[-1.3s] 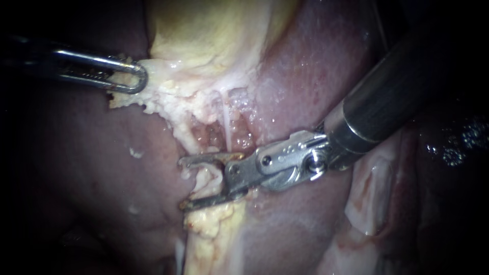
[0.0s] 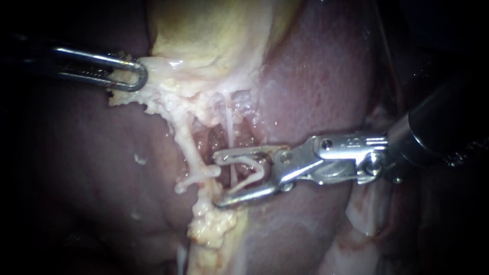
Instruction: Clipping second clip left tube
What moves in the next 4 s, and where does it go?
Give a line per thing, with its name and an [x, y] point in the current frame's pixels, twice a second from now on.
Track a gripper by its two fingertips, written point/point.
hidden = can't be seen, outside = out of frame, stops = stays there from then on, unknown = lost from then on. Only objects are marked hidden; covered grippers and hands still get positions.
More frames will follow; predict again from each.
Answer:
white surgical clip: [244, 173] [247, 168] [234, 170] [212, 175] [203, 186] [194, 197] [188, 205] stops
right gripper: [215, 157]/[217, 205] [219, 152]/[221, 196] [206, 156]/[209, 199] [188, 160]/[186, 203] [176, 170]/[176, 214] [164, 181]/[166, 225] [155, 192]/[158, 231] [153, 203]/[155, 228] [151, 205]/[154, 215]

